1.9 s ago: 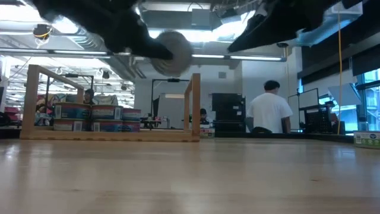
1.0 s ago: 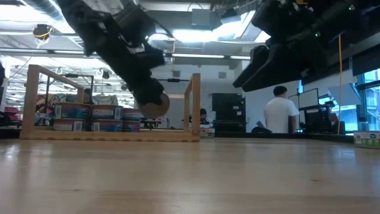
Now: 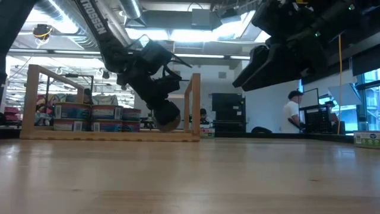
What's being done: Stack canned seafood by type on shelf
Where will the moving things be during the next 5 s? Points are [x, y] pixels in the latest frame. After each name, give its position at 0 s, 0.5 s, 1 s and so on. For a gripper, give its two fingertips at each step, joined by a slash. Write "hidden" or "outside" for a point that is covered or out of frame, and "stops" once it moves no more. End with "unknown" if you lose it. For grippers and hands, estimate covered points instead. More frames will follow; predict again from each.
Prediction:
green-label tuna can: [167, 118] [169, 124] [171, 130] stops
green-label tuna can: [206, 133] [206, 133] [206, 133] [206, 133] [206, 133] [206, 133] [206, 133] [206, 133] [207, 133] [221, 134] [229, 136]
robot's left gripper: [171, 114]/[175, 119] [178, 114]/[183, 122] [175, 111]/[179, 119] [169, 119]/[171, 128] [167, 116]/[172, 124] [169, 73]/[175, 71] [140, 85]/[142, 76] stops
robot's right gripper: [242, 89]/[233, 86] [242, 89]/[233, 86] [242, 89]/[233, 86] [241, 90]/[233, 86] [240, 94]/[232, 89] [237, 93]/[231, 88] [224, 100]/[229, 95] [214, 98]/[216, 98] [205, 125]/[206, 125] [228, 133]/[228, 133] [240, 139]/[240, 139]

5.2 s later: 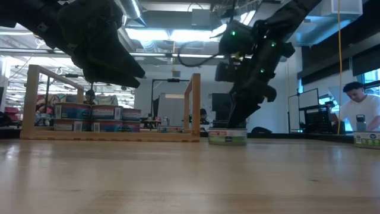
green-label tuna can: [227, 137] [213, 137] [199, 138] [188, 139] [190, 139] [193, 139] [200, 137] [203, 135] [212, 128] [246, 103] [236, 90]
robot's left gripper: [140, 85]/[144, 75] [140, 85]/[144, 75] [144, 80]/[148, 69] [162, 80]/[164, 73] [189, 111]/[189, 111] [188, 136]/[188, 136] [193, 144]/[193, 144] [194, 143]/[194, 143] [198, 130]/[198, 130] [207, 81]/[207, 81] [221, 82]/[222, 81]
robot's right gripper: [234, 139]/[234, 139] [209, 132]/[209, 132] [179, 109]/[179, 109] [221, 68]/[221, 68] [213, 90]/[212, 91] [212, 120]/[197, 115] [221, 139]/[203, 114] [223, 152]/[204, 127] [216, 144]/[208, 131] [263, 105]/[253, 97] [260, 96]/[254, 92]

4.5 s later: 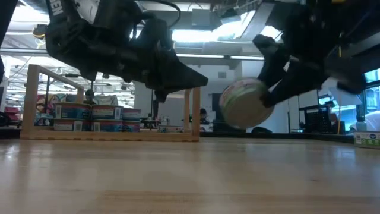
green-label tuna can: [246, 103] [236, 90] [225, 82] [195, 80] [160, 84] [163, 97] [166, 110] [168, 118] [169, 121] stops
robot's left gripper: [207, 81]/[207, 81] [221, 82]/[222, 81] [223, 79]/[224, 79] [196, 79]/[196, 82] [164, 84]/[166, 89] [170, 110]/[172, 115] [171, 115]/[174, 125] [169, 114]/[173, 123] [166, 84]/[172, 86] [160, 92]/[164, 88] [160, 97]/[165, 92]
robot's right gripper: [263, 105]/[253, 97] [260, 96]/[254, 92] [236, 77]/[233, 76] [253, 74]/[243, 77] [248, 95]/[239, 93] [254, 110]/[244, 104] [252, 109]/[244, 104] [251, 108]/[243, 102] [252, 108]/[243, 102] [349, 104]/[341, 104] outside

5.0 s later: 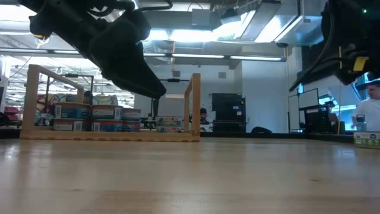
blue and pink salmon can: hidden hidden [368, 137] [314, 138] [255, 137] [225, 137] [217, 137] [218, 137] [228, 132] [233, 127] [235, 117]
robot's left gripper: [160, 97]/[165, 92] [161, 96]/[165, 92] [163, 95]/[167, 90] [163, 94]/[168, 88] [165, 92]/[170, 85] [172, 83]/[178, 73] [201, 80]/[207, 70] [210, 113]/[215, 110] [213, 141]/[219, 140] [216, 143]/[221, 135] [220, 135]/[226, 123]
robot's right gripper: outside outside [364, 131]/[364, 131] [299, 130]/[299, 130] [240, 127]/[240, 127] [203, 79]/[203, 79] [246, 85]/[246, 85] [246, 80]/[241, 82] [253, 117]/[231, 111] [257, 135]/[237, 114] [243, 138]/[233, 121]

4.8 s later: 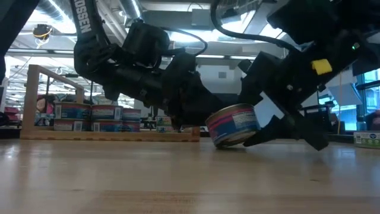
blue and pink salmon can: [233, 125] [237, 104] [242, 82] [234, 66] [220, 46] [206, 61] [173, 90] [162, 116] [157, 120] [158, 121] [160, 125]
robot's left gripper: [217, 139]/[223, 130] [225, 104]/[227, 90] [216, 64]/[220, 63] [216, 62]/[221, 60] [219, 57]/[224, 52] [200, 60]/[203, 62] [161, 88]/[165, 95] [161, 114]/[164, 123] [161, 114]/[166, 123] [161, 112]/[167, 124] [170, 89]/[179, 101]
robot's right gripper: [242, 143]/[228, 120] [265, 123]/[253, 108] [254, 76]/[245, 74] [236, 74]/[232, 72] [221, 47]/[217, 50] [240, 35]/[229, 45] [242, 65]/[232, 67] [243, 87]/[234, 85] [245, 90]/[236, 87] [246, 91]/[237, 88] [248, 93]/[238, 90]

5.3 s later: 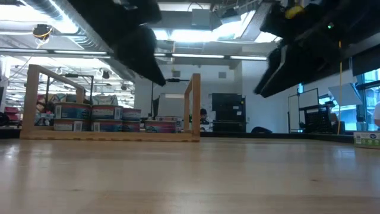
blue and pink salmon can: [160, 128] [160, 128] [160, 128] [160, 128] [160, 128] [160, 128] [160, 128] [160, 128] [160, 128] [152, 128] [142, 128]
green-label tuna can: [370, 140] [370, 140] [370, 140] [370, 140] [305, 140] [240, 140] [204, 140] [189, 139] [173, 139] [170, 139] [170, 139]
robot's left gripper: [156, 79]/[166, 84] [149, 110]/[159, 122] [142, 122]/[148, 138] [142, 122]/[148, 138] [142, 122]/[150, 137] [123, 73]/[124, 70] [114, 58]/[114, 51] [124, 58]/[126, 52] [154, 79]/[159, 78] [168, 104]/[170, 104] [151, 122]/[153, 123]
robot's right gripper: [261, 96]/[254, 94] [342, 111]/[341, 103] [368, 119]/[367, 117] [371, 134]/[371, 134] [314, 135]/[314, 135] [237, 137]/[237, 137] [165, 131]/[165, 131] [205, 79]/[205, 79] [235, 116]/[235, 116] [237, 118]/[236, 118] [237, 119]/[237, 119]

